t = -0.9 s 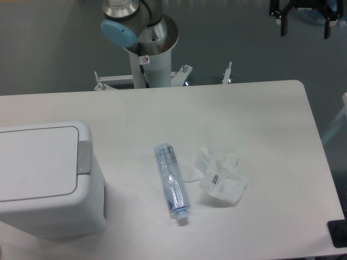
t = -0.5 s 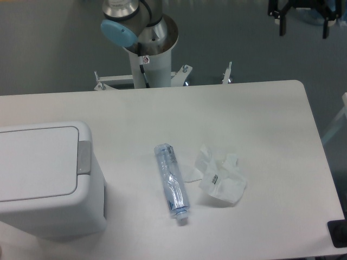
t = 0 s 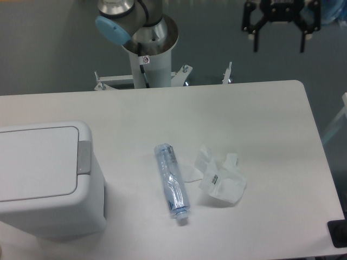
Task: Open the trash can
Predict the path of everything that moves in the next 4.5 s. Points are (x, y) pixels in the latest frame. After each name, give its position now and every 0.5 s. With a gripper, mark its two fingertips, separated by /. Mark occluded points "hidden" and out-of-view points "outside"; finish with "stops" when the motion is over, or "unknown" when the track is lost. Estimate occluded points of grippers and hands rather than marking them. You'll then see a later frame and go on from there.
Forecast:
gripper: (300, 51)/(256, 51) (249, 75)/(206, 73) (196, 111)/(153, 109) (164, 142)/(121, 140) (148, 154)/(106, 152) (139, 159)/(97, 156) (135, 163)/(93, 160) (135, 165)/(93, 162) (133, 166)/(91, 163) (133, 166)/(91, 163)

